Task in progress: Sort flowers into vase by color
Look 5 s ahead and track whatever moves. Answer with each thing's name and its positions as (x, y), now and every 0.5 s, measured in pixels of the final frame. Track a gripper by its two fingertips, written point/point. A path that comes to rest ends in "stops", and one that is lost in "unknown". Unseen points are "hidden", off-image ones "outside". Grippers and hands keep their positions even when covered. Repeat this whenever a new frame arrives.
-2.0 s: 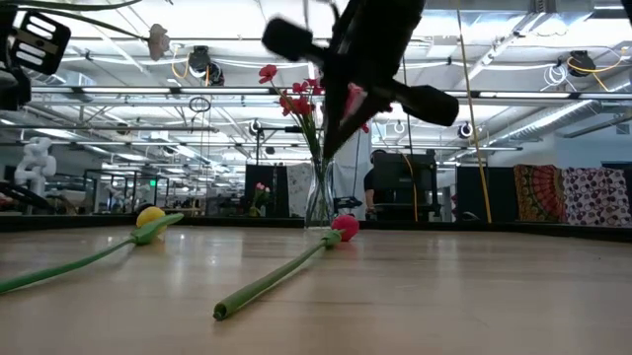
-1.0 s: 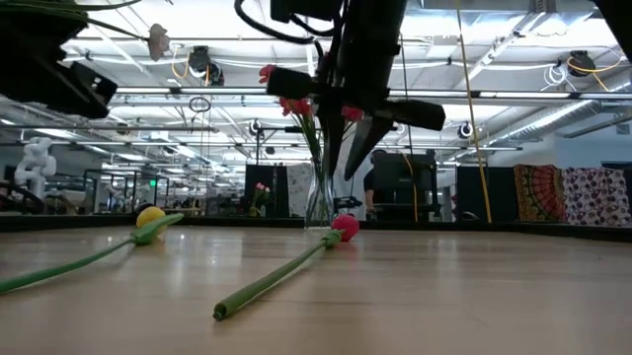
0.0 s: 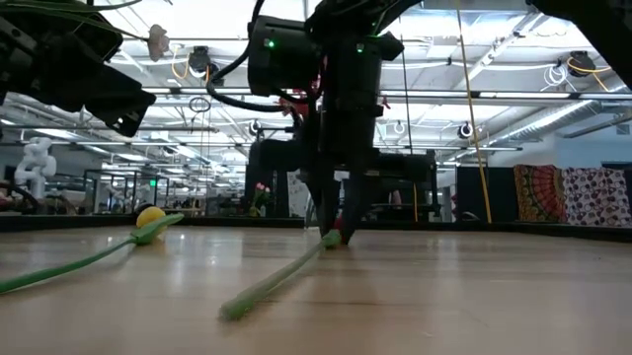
red tulip: (292, 266) (356, 178) (420, 90) (386, 60) (357, 43) (339, 50) (327, 67) (319, 106) (318, 124) (333, 125) (346, 126)
glass vase with red flowers: (320, 193) (320, 193) (320, 193) (320, 193) (320, 193) (320, 193) (320, 193) (320, 193) (325, 193) (332, 194) (338, 194)
robot's left gripper: (150, 97)/(137, 87) (151, 96)/(137, 85) (152, 95)/(138, 85) (169, 99)/(160, 90) (171, 89)/(162, 79) stops
robot's right gripper: (335, 255)/(350, 254) (390, 157)/(391, 157) (412, 86)/(412, 86) (378, 40)/(378, 40) (363, 18)/(363, 18) (336, 10)/(336, 10) (324, 32)/(324, 32) (315, 78)/(315, 78) (311, 106)/(312, 107) (318, 89)/(325, 94) (321, 87)/(328, 93)

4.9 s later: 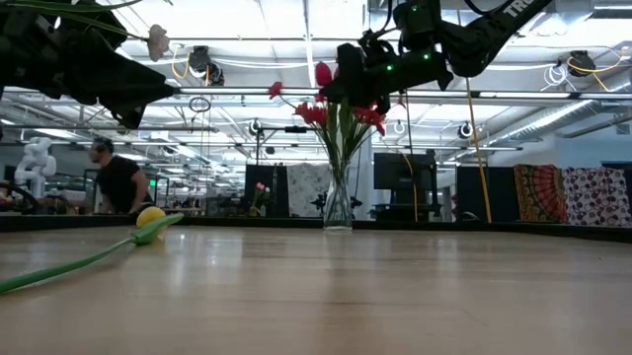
yellow tulip: (104, 250) (104, 250) (104, 250) (104, 250) (104, 250) (104, 250) (104, 250) (104, 250) (104, 251) (104, 251) (153, 235)
robot's left gripper: (171, 89)/(162, 79) (171, 89)/(162, 79) (171, 89)/(162, 79) (171, 89)/(162, 79) (177, 94)/(171, 85) (180, 117)/(179, 109) (171, 140)/(173, 129) (155, 159)/(164, 149) (128, 207)/(145, 199) (141, 230)/(159, 223) (140, 241)/(158, 235)
robot's right gripper: (319, 91)/(327, 97) (345, 81)/(352, 87) (353, 91)/(360, 97) (379, 104)/(388, 113) (409, 122)/(417, 130) (408, 130)/(410, 132) (404, 141)/(404, 141) (463, 171)/(463, 171) (473, 179)/(473, 179) (468, 180)/(468, 180) (466, 180)/(466, 180)

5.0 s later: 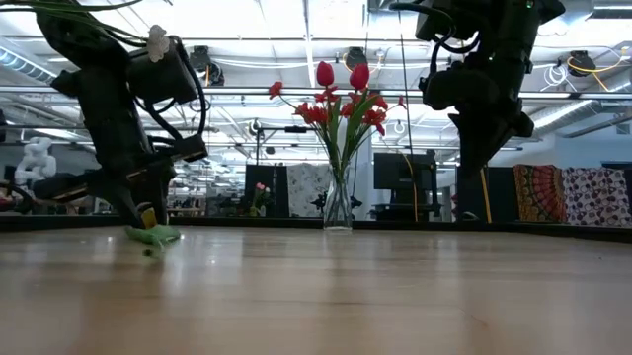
yellow tulip: (153, 235) (137, 235) (153, 163) (157, 92) (115, 58) (41, 30) hidden hidden hidden hidden hidden
robot's left gripper: (140, 241)/(158, 235) (138, 244)/(140, 243) (183, 158)/(184, 158) (208, 35)/(209, 34) (175, 6)/(175, 6) outside outside outside outside outside outside
robot's right gripper: (466, 180)/(466, 180) (453, 176)/(453, 176) (449, 175)/(449, 175) (445, 174)/(445, 174) (438, 169)/(438, 169) (424, 158)/(424, 158) (407, 185)/(407, 185) (388, 191)/(388, 191) stops

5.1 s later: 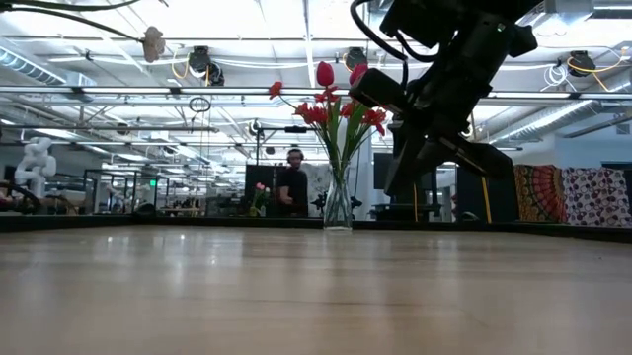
robot's left gripper: outside outside outside outside outside outside outside outside outside outside (114, 26)/(101, 17)

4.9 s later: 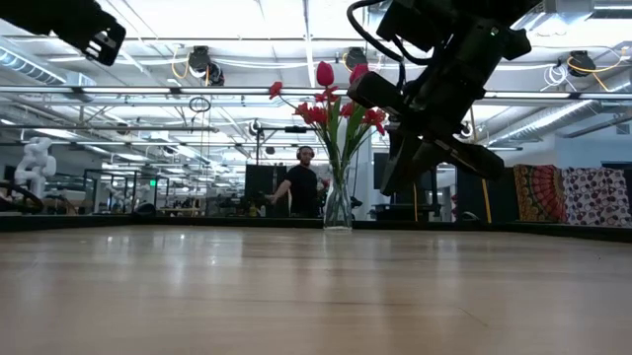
robot's left gripper: (109, 24)/(89, 11) (154, 69)/(154, 68) (165, 95)/(165, 95) stops
robot's right gripper: (383, 193)/(383, 193) (381, 194)/(381, 194) (382, 197)/(382, 197) (382, 199)/(382, 199) (385, 198)/(385, 198) (388, 178)/(388, 178) (464, 121)/(464, 121) (506, 74)/(506, 74) (515, 66)/(515, 66) (515, 78)/(515, 78) (515, 78)/(515, 78)

